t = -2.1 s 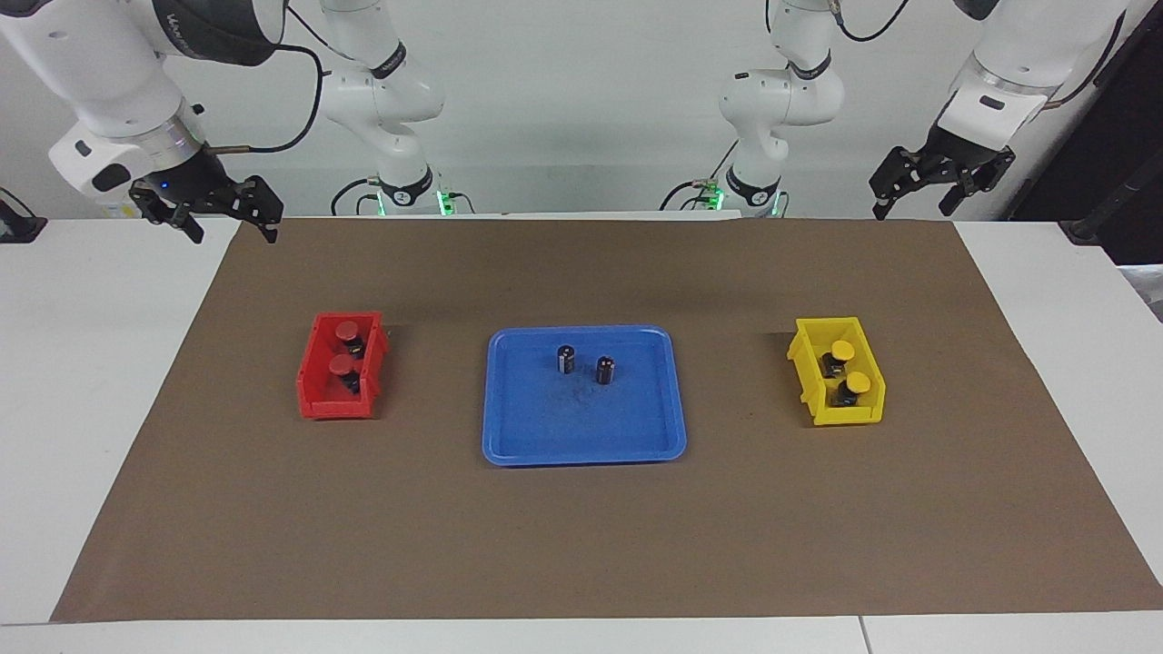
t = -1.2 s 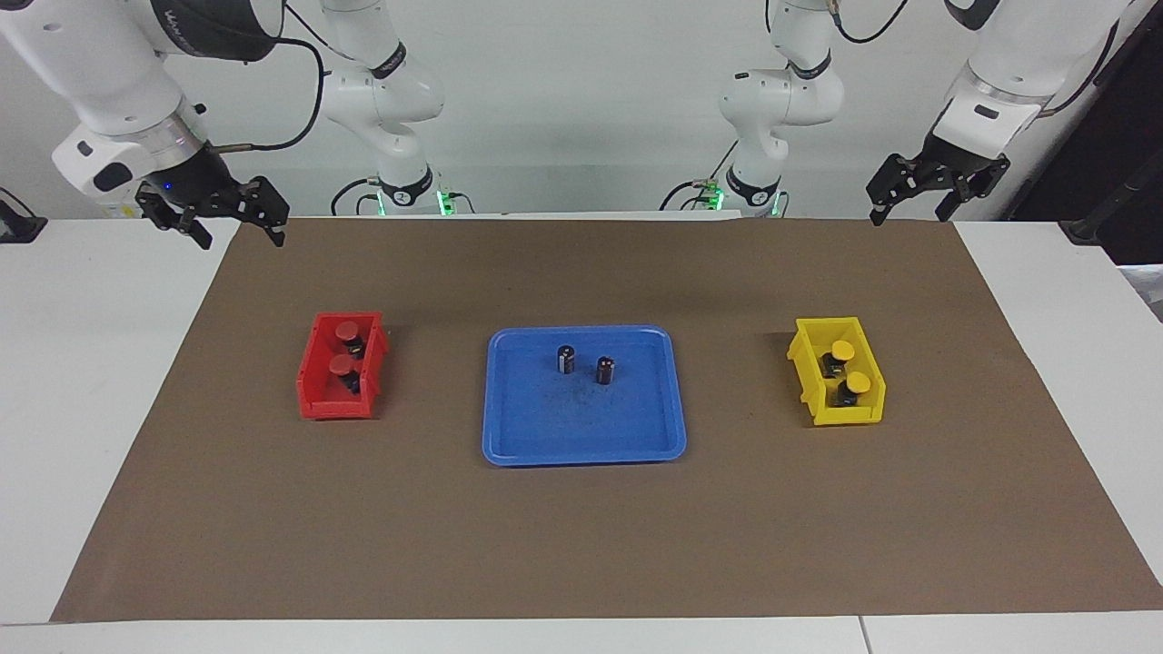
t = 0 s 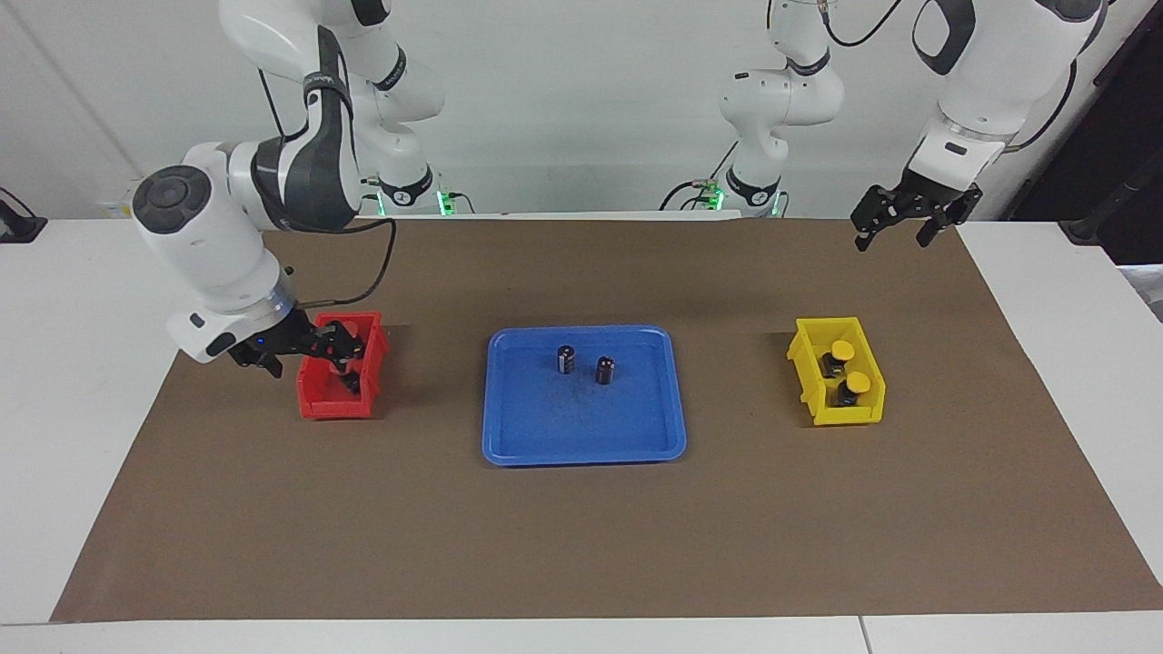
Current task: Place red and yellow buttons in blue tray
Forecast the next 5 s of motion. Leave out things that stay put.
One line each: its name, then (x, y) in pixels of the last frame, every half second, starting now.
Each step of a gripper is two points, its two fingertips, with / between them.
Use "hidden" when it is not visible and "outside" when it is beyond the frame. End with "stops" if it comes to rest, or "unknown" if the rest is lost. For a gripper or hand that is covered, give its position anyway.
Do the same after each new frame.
red button: (345, 372) (345, 372) (345, 372) (345, 372) (345, 372) (342, 370) (337, 367) (424, 369) (542, 408) stops
robot's left gripper: (865, 246)/(922, 241) (866, 246)/(923, 241) (870, 247)/(926, 241) (871, 247)/(927, 241) (871, 247)/(927, 241) (871, 247)/(927, 241) (871, 247)/(927, 241) (871, 247)/(927, 241) (871, 247)/(927, 241) (870, 248)/(926, 243) (839, 311)/(890, 305)
robot's right gripper: (282, 373)/(341, 369) (308, 375)/(352, 372) (320, 373)/(360, 370) (324, 374)/(359, 370) (322, 370)/(357, 365) (323, 369)/(352, 366) (309, 357)/(334, 354) (419, 359)/(446, 359) (532, 404)/(556, 407) (530, 409)/(552, 412) (514, 404)/(557, 410)

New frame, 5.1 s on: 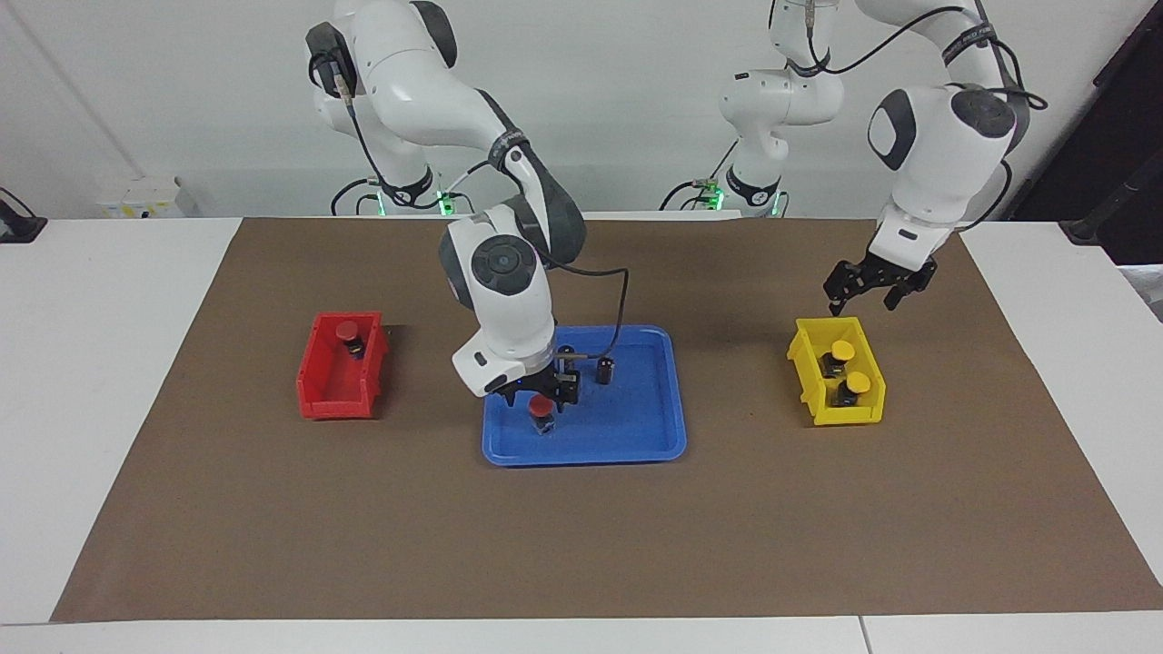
yellow button: (838, 358) (838, 358) (838, 358) (838, 358) (838, 357) (847, 348) (769, 351) (678, 370) (624, 410) (610, 414) (609, 414)
robot's left gripper: (834, 318)/(885, 312) (827, 350)/(862, 345) (829, 353)/(864, 348) (829, 355)/(863, 350) (831, 358)/(855, 354) (843, 346)/(864, 343) (797, 335)/(818, 329) (656, 366)/(678, 362) (609, 413)/(631, 408) (600, 415)/(626, 410) (598, 414)/(649, 404)
robot's right gripper: (509, 401)/(556, 408) (337, 365)/(397, 365) (329, 354)/(373, 351) (327, 348)/(367, 343) (330, 347)/(367, 341) (330, 342)/(367, 337) (322, 341)/(358, 335) (326, 340)/(360, 334) (334, 341)/(356, 338) (313, 336)/(337, 333) (340, 337)/(366, 335)

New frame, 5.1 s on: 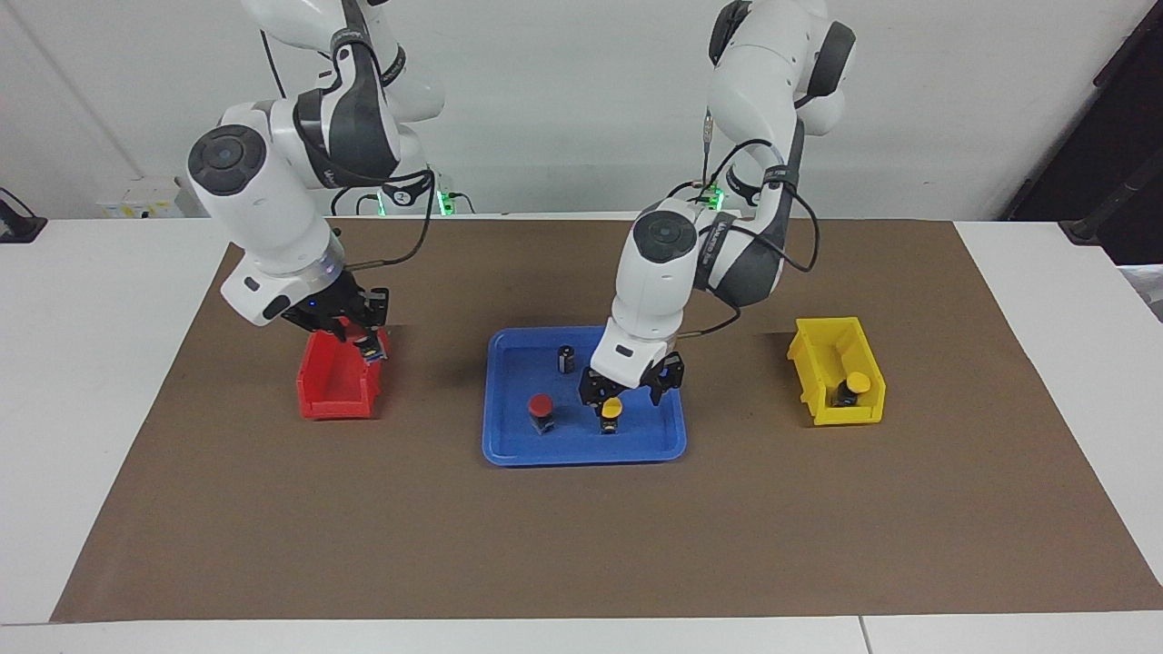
red button: (363, 342) (460, 357) (551, 385) (572, 407) stops
yellow button: (852, 389) (852, 389) (852, 389) (852, 389) (852, 389) (852, 389) (852, 389) (852, 389) (852, 389) (844, 375) (807, 353)
robot's left gripper: (604, 413)/(655, 403) (751, 319)/(811, 313) (882, 257)/(939, 256) (804, 338)/(854, 334) (839, 361)/(878, 358) (844, 382)/(880, 377) (851, 387)/(882, 381) (850, 390)/(875, 385) (850, 391)/(873, 386) (849, 391)/(869, 387) (804, 345)/(828, 340)
robot's right gripper: (347, 337)/(374, 335) (444, 351)/(470, 352) (554, 382)/(579, 385) (559, 403)/(583, 407) (559, 414)/(582, 417) (557, 410)/(581, 414) (556, 408)/(583, 412) (548, 395)/(575, 400) (430, 365)/(466, 369) (298, 312)/(368, 313) (242, 254)/(309, 255)

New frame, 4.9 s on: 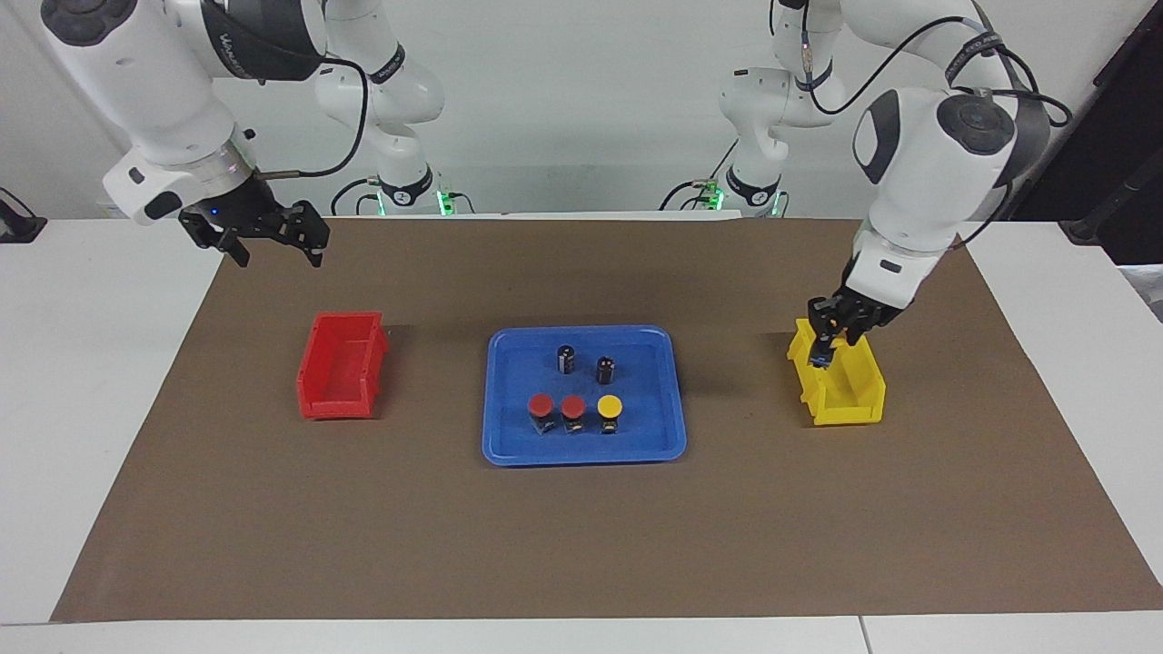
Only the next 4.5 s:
yellow button: (829, 349) (706, 371) (656, 402) (647, 414) stops
robot's left gripper: (826, 347)/(850, 342) (695, 375)/(715, 366) (649, 408)/(666, 396) (643, 421)/(659, 410) (644, 423)/(661, 411) (641, 426)/(681, 400) (699, 362)/(749, 341) (854, 268)/(916, 259) (875, 218)/(940, 216) (894, 248)/(956, 247)
robot's right gripper: (247, 261)/(315, 262) (200, 228)/(264, 232) (195, 240)/(259, 245) stops

